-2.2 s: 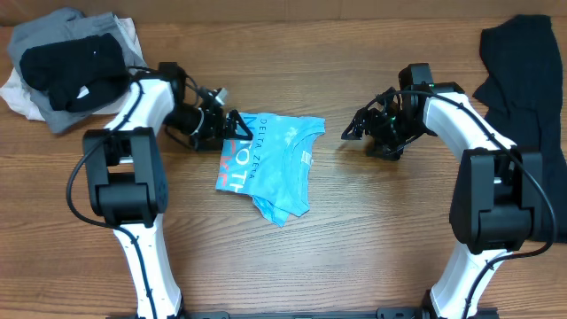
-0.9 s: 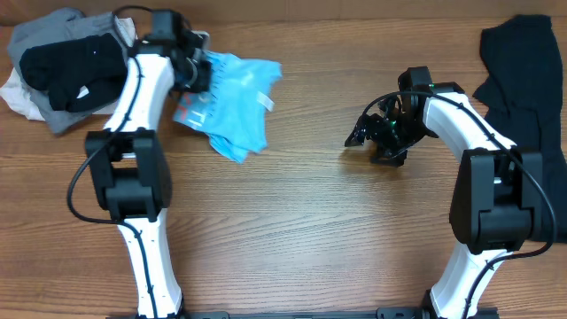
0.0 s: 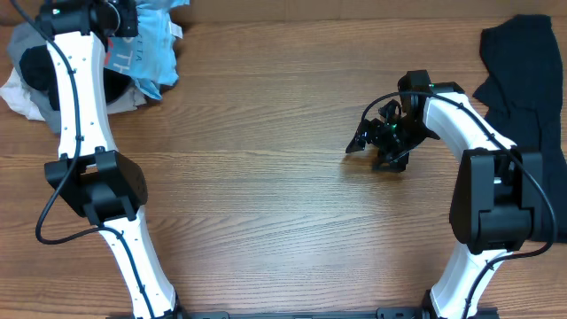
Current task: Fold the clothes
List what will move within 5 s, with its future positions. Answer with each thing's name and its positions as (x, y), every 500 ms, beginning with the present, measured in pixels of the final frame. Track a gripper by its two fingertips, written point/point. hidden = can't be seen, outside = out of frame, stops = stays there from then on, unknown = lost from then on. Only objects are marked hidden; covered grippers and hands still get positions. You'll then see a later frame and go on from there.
light blue printed t-shirt: (144, 45) (98, 55) (89, 56) (83, 58) (80, 58) (80, 58) (78, 60) stops
robot's left gripper: (120, 19)/(122, 19) (64, 37)/(67, 36) (43, 53)/(54, 50) (9, 72)/(50, 56) (21, 38)/(21, 38) (44, 61)/(44, 61) (30, 65)/(43, 59) outside/(27, 0) (23, 87)/(87, 73) (96, 207)/(172, 215) (159, 290)/outside
robot's right gripper: (348, 152)/(373, 167) (349, 157)/(375, 172) (352, 163)/(378, 178) (356, 168)/(384, 183) (358, 169)/(387, 183) (359, 172)/(388, 186) (359, 173)/(388, 187) (378, 129)/(410, 145) (411, 150)/(450, 161) (429, 180)/(466, 194) (447, 188)/(485, 200)

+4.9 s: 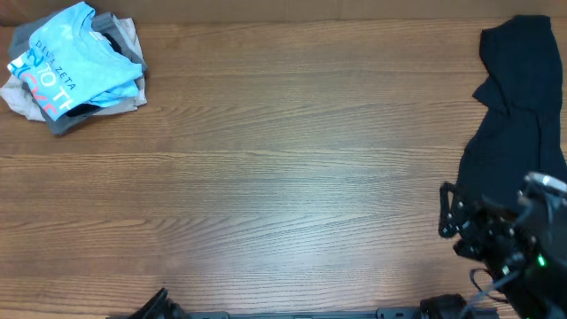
robot's left gripper: (164, 284)/(240, 315) (134, 292)/(213, 311) (133, 293)/(211, 311) (133, 293)/(211, 311) (132, 293)/(211, 311) (131, 293)/(210, 310) (131, 293)/(210, 310) (131, 293)/(210, 310) (131, 293)/(210, 310) (131, 293)/(210, 310) (126, 233)/(200, 257)
robot's right gripper: (443, 185)/(479, 197) (459, 170)/(506, 187) (459, 170)/(506, 188) (458, 174)/(506, 191) (438, 162)/(487, 176) (396, 172)/(440, 168) (401, 182)/(445, 176) stops

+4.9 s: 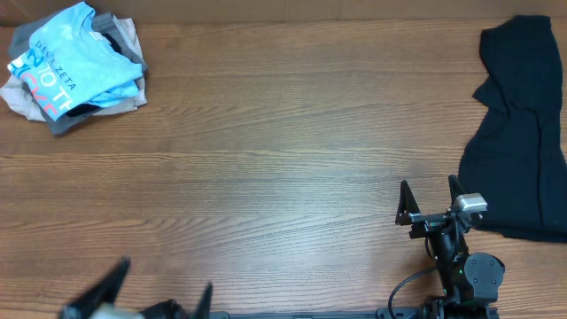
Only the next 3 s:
robot's left gripper: (128, 258)/(205, 280) (145, 192)/(203, 211) (145, 180)/(195, 182) (149, 186)/(196, 184) stops

